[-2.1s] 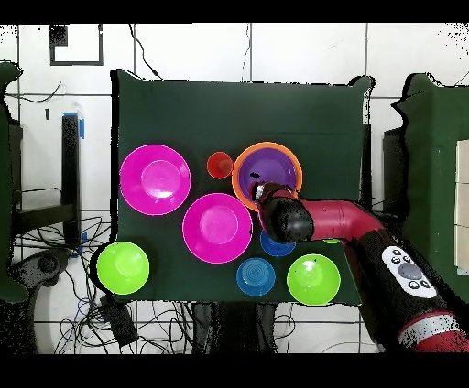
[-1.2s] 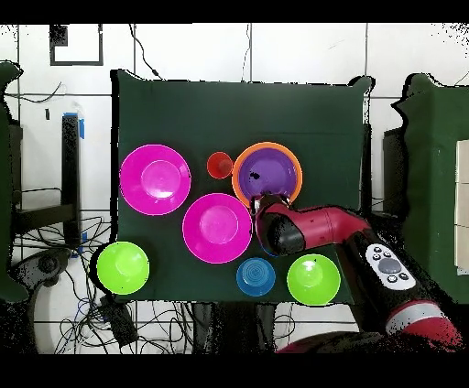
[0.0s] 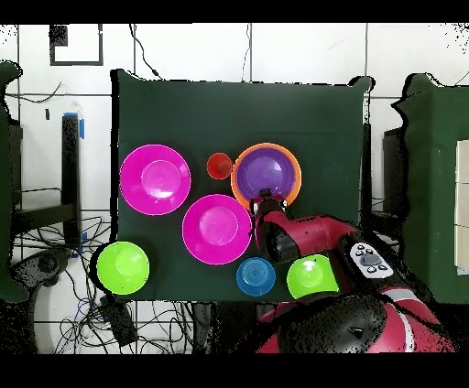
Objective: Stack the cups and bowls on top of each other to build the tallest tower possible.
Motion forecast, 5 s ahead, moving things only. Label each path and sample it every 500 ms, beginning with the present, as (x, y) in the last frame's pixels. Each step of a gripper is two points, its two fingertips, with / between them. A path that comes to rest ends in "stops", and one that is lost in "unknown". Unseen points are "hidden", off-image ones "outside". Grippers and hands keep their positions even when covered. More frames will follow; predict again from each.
gripper: (266, 191)/(266, 191) (266, 191)/(266, 191) (274, 201)/(274, 201) (288, 218)/(288, 218) (284, 215)/(284, 215) (259, 220)/(259, 220) (211, 236)/(211, 236) (183, 252)/(183, 252) (175, 257)/(175, 257) stops

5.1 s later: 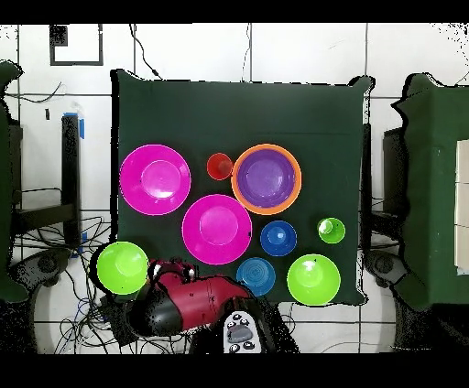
gripper: (178, 259)/(178, 259) (183, 261)/(183, 261) (187, 261)/(187, 261) (190, 263)/(190, 263) (187, 262)/(197, 264) (185, 261)/(198, 264) (182, 258)/(195, 260) (177, 257)/(191, 259) (176, 259)/(189, 262) (177, 250)/(191, 252) (181, 248)/(195, 251)

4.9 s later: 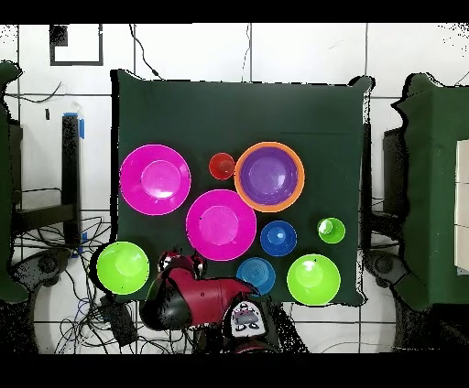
gripper: (181, 248)/(195, 251) (182, 243)/(197, 246) (182, 242)/(197, 245) (182, 240)/(197, 244) (180, 237)/(194, 242) (171, 233)/(185, 238) (169, 237)/(183, 241) (172, 240)/(186, 245) (176, 240)/(189, 245) (179, 236)/(193, 241) (181, 235)/(194, 239)

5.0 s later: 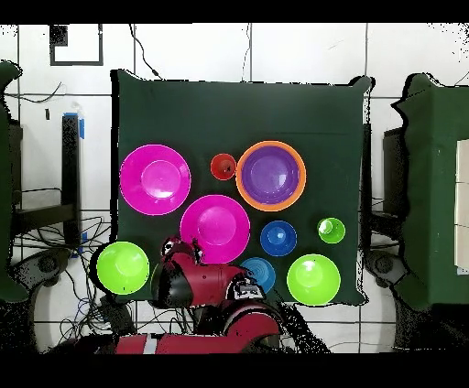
pink bowl: (215, 230) (212, 236) (215, 236) (219, 234) (224, 235) (240, 234) (267, 228) (294, 216) (304, 200) (293, 176) (276, 165)
gripper: (181, 235)/(194, 239) (180, 236)/(193, 240) (189, 232)/(193, 233) (190, 228)/(191, 228) (192, 229)/(192, 229) (210, 225)/(210, 225) (240, 213)/(240, 213) (269, 207)/(269, 207) (279, 187)/(279, 187) (270, 165)/(270, 165) (248, 137)/(248, 137)

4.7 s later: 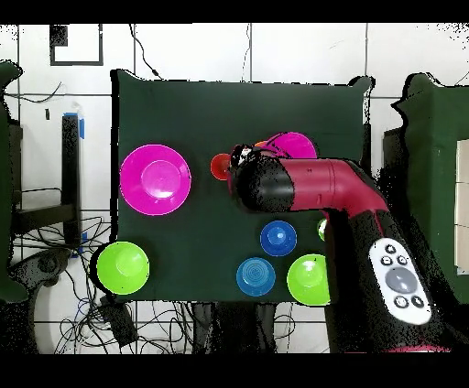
pink bowl: (287, 165) (269, 165) (268, 170) (270, 174) stops
red cup: (224, 167) (211, 171) (212, 167) (221, 159) (221, 162) (218, 165) stops
gripper: (262, 154)/(262, 154) (242, 132)/(252, 135) (250, 132)/(265, 137) (270, 133)/(284, 138) (275, 132)/(290, 138) (270, 133)/(286, 138) (260, 138)/(276, 143) (253, 157)/(269, 161) (243, 182)/(259, 186) (216, 201)/(232, 203) (196, 216)/(212, 218)

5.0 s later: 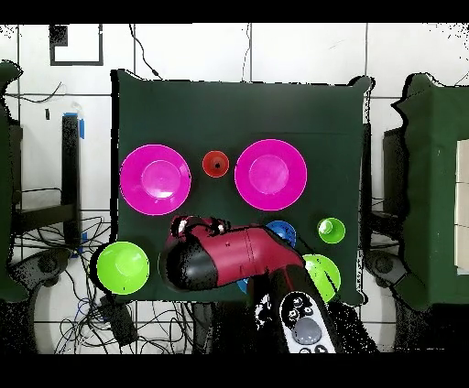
gripper: (196, 216)/(212, 218) (191, 218)/(206, 220) (182, 220)/(197, 223) (166, 224)/(181, 228) (160, 232)/(175, 238) (156, 239)/(171, 245) (152, 237)/(167, 243) (148, 244)/(162, 248) (148, 247)/(162, 252) (149, 250)/(162, 255) (148, 252)/(161, 257)

